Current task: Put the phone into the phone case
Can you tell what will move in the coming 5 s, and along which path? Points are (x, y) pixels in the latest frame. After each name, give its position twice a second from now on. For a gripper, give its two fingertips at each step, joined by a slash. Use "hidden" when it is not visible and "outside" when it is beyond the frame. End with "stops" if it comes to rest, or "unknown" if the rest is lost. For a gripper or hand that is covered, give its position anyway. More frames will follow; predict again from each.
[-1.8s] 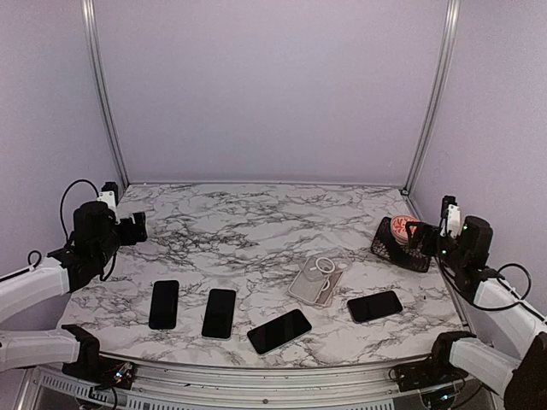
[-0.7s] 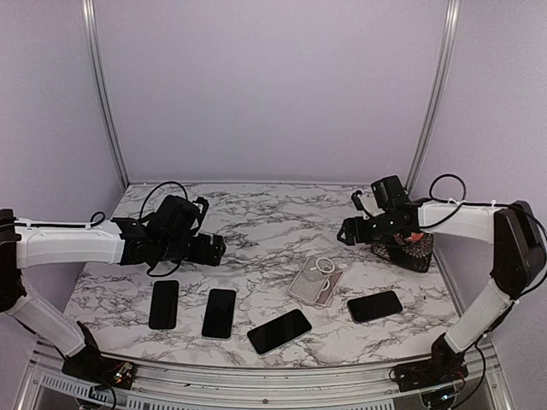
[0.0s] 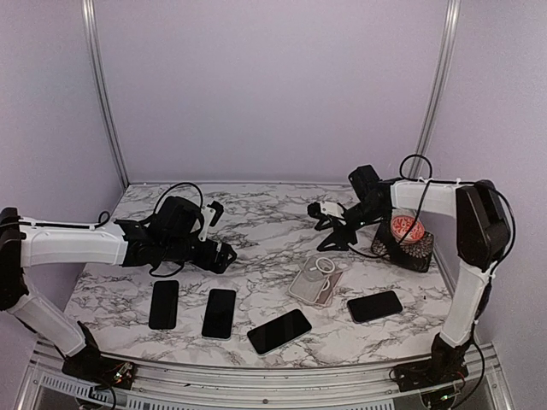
clear phone case with white ring: (325, 266) (325, 266) (323, 261) (321, 256) (296, 238) (265, 217) (243, 202) (246, 220) (248, 232) (252, 212) (261, 161)
robot's left gripper: (206, 245)/(236, 257) (207, 246)/(236, 258) (207, 246)/(236, 258) (207, 246)/(236, 258) (203, 241)/(233, 249) (224, 222)/(248, 224) (242, 211)/(244, 211) (240, 218)/(242, 219) (242, 243)/(243, 245) (232, 232)/(245, 260) (221, 183)/(234, 214)
robot's right gripper: (318, 250)/(316, 230) (315, 262)/(312, 253) (314, 261)/(311, 254) (312, 253)/(312, 253) (293, 198)/(293, 198) (264, 191)/(264, 191) (256, 191)/(256, 191) (264, 192)/(279, 172) (264, 237)/(263, 210) (259, 222)/(259, 220) (291, 152)/(291, 150)

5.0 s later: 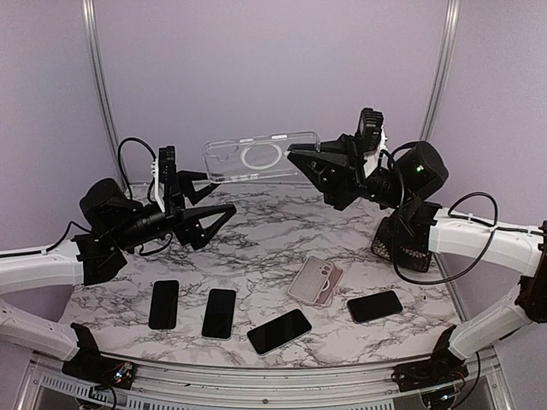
clear phone case with white ring: (262, 157) (251, 164) (249, 182) (244, 211) (253, 227) (260, 242) (256, 258) (254, 265) stops
frosted grey phone case: (311, 280) (311, 280) (311, 280) (311, 280) (311, 280) (311, 280) (312, 280) (313, 281) (330, 285) (343, 289) (344, 288)
pink phone case: (322, 284) (322, 284) (322, 284) (322, 284) (322, 284) (322, 284) (323, 284) (324, 285) (335, 286) (342, 287) (343, 288)
robot's left gripper: (223, 179)/(234, 209) (234, 171)/(234, 173) (232, 189)/(233, 191) (229, 224)/(230, 227) (188, 196)/(219, 209) (182, 236)/(214, 241) (182, 244)/(213, 249) (180, 248)/(211, 254) (178, 249)/(209, 254) (175, 248)/(206, 251) (169, 264)/(194, 266)
robot's right gripper: (291, 152)/(291, 149) (280, 160)/(279, 155) (280, 178)/(286, 145) (251, 228)/(250, 213) (267, 195)/(268, 195) (262, 244)/(263, 245) (258, 259)/(261, 261) (268, 257)/(275, 259) (282, 281)/(288, 279) (313, 270)/(327, 261) (301, 188)/(328, 176)

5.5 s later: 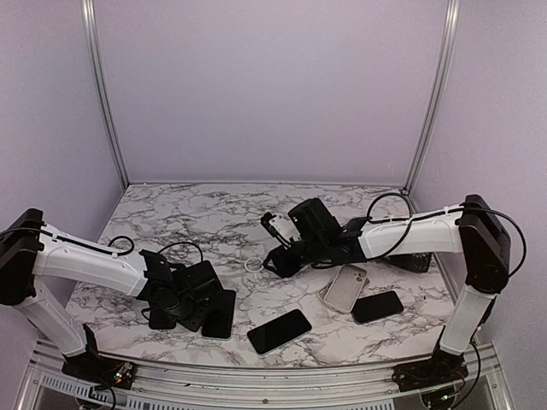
black phone with light rim: (219, 313) (237, 313) (256, 313) (256, 313) (256, 313) (255, 312) (253, 311) (256, 311) (260, 312) (262, 319) (263, 320)
large black phone: (279, 331) (290, 332) (300, 332) (300, 332) (300, 332) (300, 332) (300, 332) (300, 332) (300, 332) (303, 337) (306, 338)
robot's left gripper: (187, 314)/(198, 321) (219, 324)/(225, 331) (229, 283)/(242, 294) (184, 240)/(216, 247) (187, 244)/(218, 251) (189, 248)/(220, 254) (215, 281)/(237, 279) (228, 288)/(246, 288) (241, 291)/(252, 292) (245, 301)/(250, 301) (245, 302)/(251, 302)
robot's right gripper: (264, 265)/(275, 258) (272, 275)/(284, 268) (271, 281)/(298, 269) (243, 319)/(274, 300) (245, 332)/(271, 313) (252, 331)/(271, 313) (253, 323)/(268, 302) (260, 319)/(274, 296) (263, 320)/(275, 296) (261, 315)/(273, 291) (261, 327)/(277, 298)

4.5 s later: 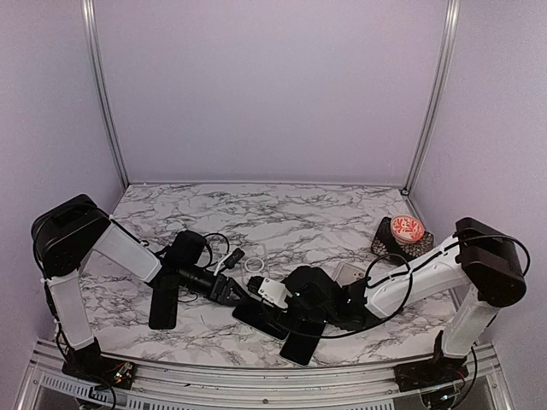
clear phone case with white ring: (254, 265) (254, 265) (254, 265) (254, 265) (254, 265) (253, 264) (252, 263) (249, 262) (246, 262) (232, 274) (218, 299)
black phone with light rim: (262, 319) (263, 320) (263, 320) (263, 320) (269, 311) (273, 297) (285, 297) stops
robot's left gripper: (245, 301)/(250, 301) (245, 302)/(251, 302) (230, 286)/(240, 287) (251, 282)/(257, 287) (250, 298)/(256, 303) (252, 312)/(257, 318) (252, 292)/(259, 300) (225, 245)/(243, 249) (230, 253)/(242, 255) (220, 266)/(220, 266) (202, 301)/(203, 301)
robot's right gripper: (261, 315)/(273, 291) (261, 327)/(277, 298) (263, 336)/(280, 307) (279, 343)/(279, 343) (275, 334)/(275, 334) (292, 288)/(292, 288) (294, 269)/(302, 264) (279, 269)/(310, 258) (281, 267)/(311, 254) (286, 268)/(317, 253) (275, 282)/(305, 263)

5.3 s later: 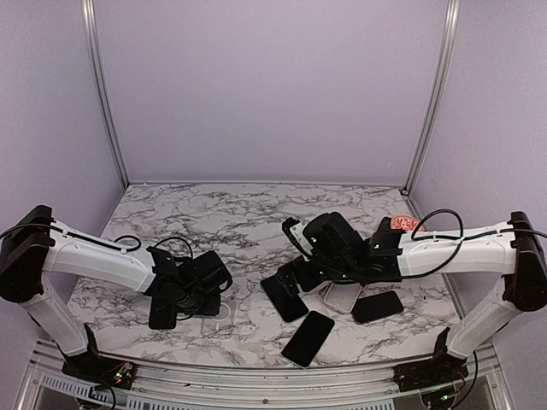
clear phone case with white ring: (220, 312) (221, 312) (228, 312) (238, 312) (238, 312) (238, 312) (238, 312) (238, 312) (238, 312) (239, 313) (241, 316)
black phone with light rim: (285, 297) (285, 297) (285, 297) (285, 297) (285, 297) (282, 299) (280, 297) (247, 306) (230, 312) (236, 313) (241, 314)
robot's left gripper: (203, 305)/(214, 305) (185, 311)/(193, 311) (202, 318)/(210, 320) (224, 328)/(231, 332) (203, 297)/(217, 302) (191, 293)/(206, 298) (191, 296)/(206, 301) (183, 288)/(198, 290) (178, 291)/(192, 293) stops
robot's right gripper: (277, 277)/(307, 259) (268, 252)/(286, 241) (270, 271)/(292, 259) (269, 291)/(297, 276) (266, 305)/(293, 287) (270, 307)/(292, 293) (265, 302)/(287, 288) (220, 305)/(243, 288) (217, 304)/(242, 288) (224, 312)/(248, 296) (232, 314)/(256, 301)

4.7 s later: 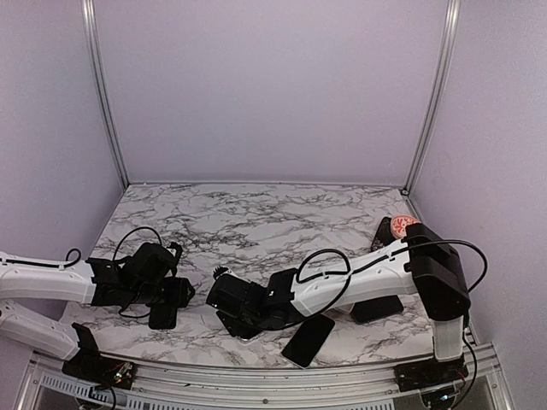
clear phone case with white ring: (239, 314) (242, 317) (244, 319) (245, 320) (245, 320) (245, 320) (246, 321) (248, 323) (246, 331) stops
black phone with light rim: (239, 315) (243, 314) (245, 314) (246, 316) (246, 318) (246, 321) (248, 320) (250, 322) (248, 328) stops
robot's left gripper: (178, 290)/(193, 292) (179, 292)/(194, 294) (179, 293)/(194, 295) (180, 294)/(195, 296) (181, 295)/(196, 297) (182, 296)/(197, 298) (182, 297)/(197, 299) (182, 297)/(197, 299) (182, 298)/(197, 300) (187, 306)/(198, 308) (182, 311)/(194, 314)
robot's right gripper: (228, 315)/(251, 300) (232, 311)/(257, 298) (233, 313)/(257, 301) (233, 315)/(257, 302) (228, 313)/(252, 299) (232, 321)/(256, 307) (234, 318)/(258, 304) (237, 323)/(259, 309) (237, 339)/(265, 317) (231, 334)/(258, 310) (231, 345)/(259, 321)

